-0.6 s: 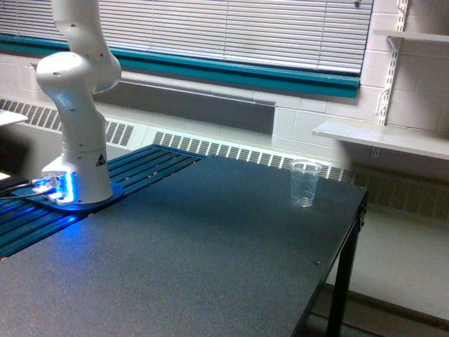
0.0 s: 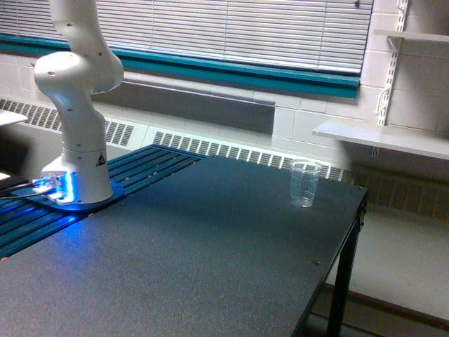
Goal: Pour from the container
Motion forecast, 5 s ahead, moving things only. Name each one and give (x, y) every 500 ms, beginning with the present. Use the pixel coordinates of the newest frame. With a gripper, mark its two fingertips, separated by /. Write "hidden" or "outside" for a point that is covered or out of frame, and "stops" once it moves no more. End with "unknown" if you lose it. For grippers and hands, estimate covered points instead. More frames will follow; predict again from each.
clear plastic cup: hidden hidden (336, 6) (329, 31) (320, 62) (307, 82) (294, 97) (288, 110) (286, 122) (287, 128) (287, 131)
brown beans: hidden hidden (330, 13) (320, 39) (309, 73) (295, 91) (283, 105) (278, 117) (276, 127) (277, 133) (278, 137)
gripper: outside outside outside (327, 30)/(326, 31) (316, 66)/(314, 67) (303, 86)/(301, 86) (290, 100)/(288, 100) (284, 111)/(282, 111) (283, 124)/(281, 124) (284, 129)/(282, 129) (284, 132)/(282, 132)

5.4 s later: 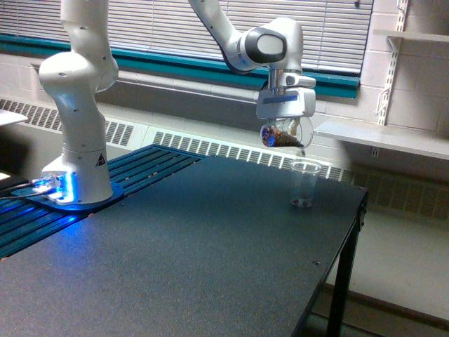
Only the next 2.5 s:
clear plastic cup: (288, 133) (288, 133) (288, 131) (288, 128) (288, 125) (290, 124)
brown beans: (280, 139) (285, 143) (295, 170) (303, 191) stops
gripper: (285, 134)/(283, 134) (285, 135)/(283, 135) (285, 132)/(283, 132) (284, 128)/(282, 128) (285, 124)/(283, 124) (287, 123)/(285, 123)

